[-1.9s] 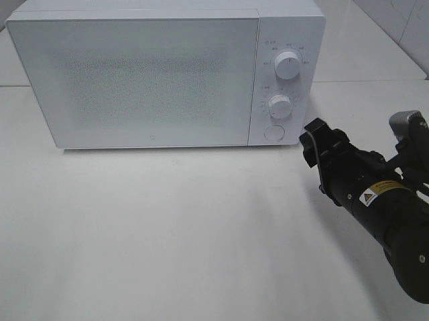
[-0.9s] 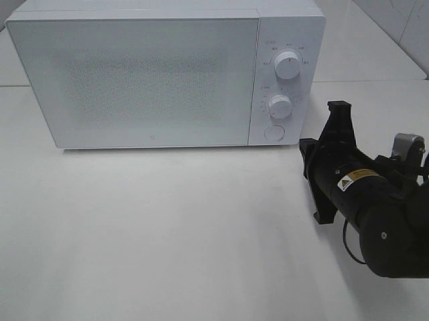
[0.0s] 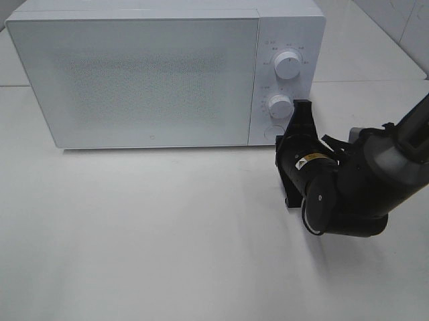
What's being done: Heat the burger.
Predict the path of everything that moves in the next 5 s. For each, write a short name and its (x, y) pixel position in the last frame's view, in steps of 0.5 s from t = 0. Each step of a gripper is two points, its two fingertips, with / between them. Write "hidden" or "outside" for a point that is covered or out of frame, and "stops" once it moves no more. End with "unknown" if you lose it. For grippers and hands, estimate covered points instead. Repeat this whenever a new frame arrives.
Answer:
white microwave door: (142, 83) (142, 83) (142, 83) (142, 83) (138, 95) (111, 126) (93, 142) (89, 144) stops
right gripper: (279, 142)/(280, 137) (275, 136)/(276, 132) (273, 134)/(273, 130) (271, 134)/(272, 129) (270, 133)/(271, 129) (271, 131)/(271, 126) (271, 128)/(271, 123) (269, 139)/(271, 134) (278, 154)/(280, 149) (301, 170)/(304, 162) (307, 172)/(312, 158)

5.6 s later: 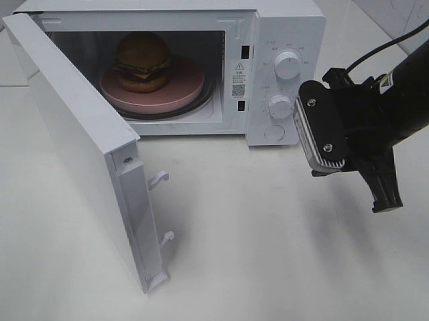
burger: (142, 62) (142, 62) (142, 62) (142, 62) (142, 62) (142, 62) (142, 62) (142, 62) (142, 62) (149, 62) (153, 62)
right gripper: (313, 175)/(320, 154) (300, 171)/(307, 142) (285, 166)/(293, 129) (256, 147)/(261, 105) (226, 135)/(231, 94) (199, 125)/(204, 86) (182, 126)/(186, 86) (171, 125)/(175, 86) (166, 123)/(169, 86) (166, 114)/(167, 98) (168, 110)/(169, 103)

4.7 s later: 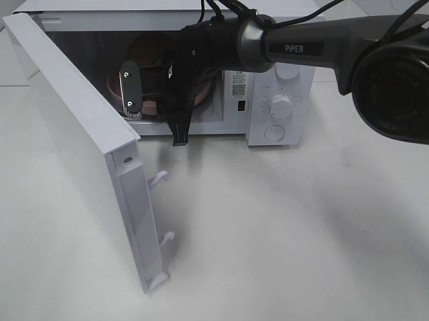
pink plate: (160, 86) (159, 86) (151, 89) (151, 96) (159, 105) (184, 117) (213, 129) (249, 139) (308, 143) (372, 142) (422, 144)
burger: (152, 62) (150, 62) (140, 64) (139, 69) (148, 77) (173, 86) (203, 96) (239, 103) (293, 100) (360, 96) (421, 99)
right gripper: (166, 110)/(166, 102) (169, 110)/(169, 104) (169, 112)/(170, 106) (175, 118)/(177, 112) (189, 128)/(191, 122) (218, 149)/(218, 140) (251, 173)/(248, 161) (290, 193)/(285, 179) (346, 204)/(340, 189) (387, 207)/(382, 191) outside

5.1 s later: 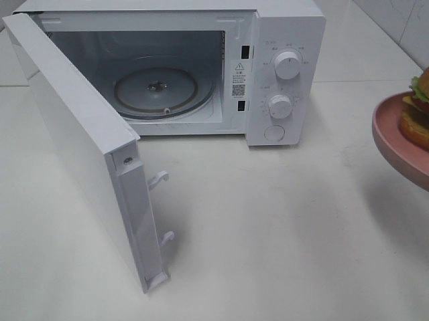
pink plate: (428, 144) (428, 142) hidden hidden hidden hidden hidden (428, 235) stops
right gripper: outside outside outside (428, 234)/(428, 221) (428, 237)/(428, 225) (427, 244)/(428, 234) (411, 251)/(419, 243) (401, 249)/(415, 242) (393, 243)/(415, 239) (389, 245)/(408, 241) outside

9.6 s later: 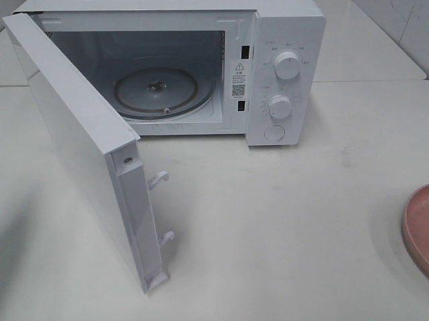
white microwave door: (89, 144) (89, 144) (105, 134) (131, 110) (138, 98) (141, 89) (142, 85) stops
left gripper: outside (13, 149)/(7, 110) (69, 146)/(68, 106) (123, 130)/(113, 94) (171, 114)/(152, 83) (209, 100)/(185, 75) (234, 95)/(210, 72) (243, 90)/(217, 71) (237, 144)/(227, 127) (184, 196)/(169, 179) (102, 194)/(91, 178)

